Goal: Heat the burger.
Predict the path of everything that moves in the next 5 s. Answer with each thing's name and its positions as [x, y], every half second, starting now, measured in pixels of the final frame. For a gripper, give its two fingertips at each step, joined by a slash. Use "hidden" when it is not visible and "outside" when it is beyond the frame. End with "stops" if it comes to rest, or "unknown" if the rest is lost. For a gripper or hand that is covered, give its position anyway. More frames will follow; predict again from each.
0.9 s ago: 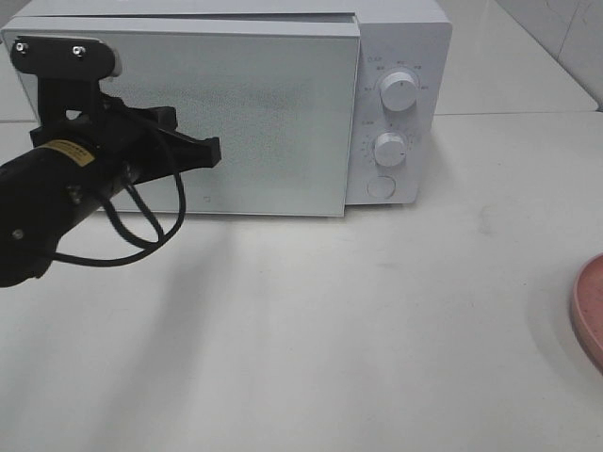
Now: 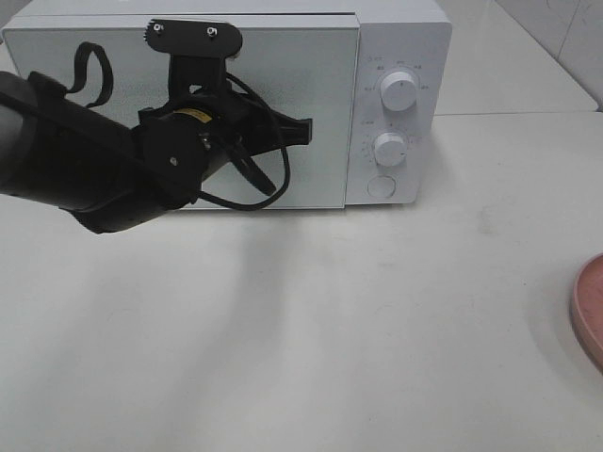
black robot gripper: [309, 136]/[309, 126] [310, 137]/[310, 128] [295, 150]/[296, 140] [235, 193]/[239, 182] [175, 237]/[182, 224] outside outside outside outside outside outside

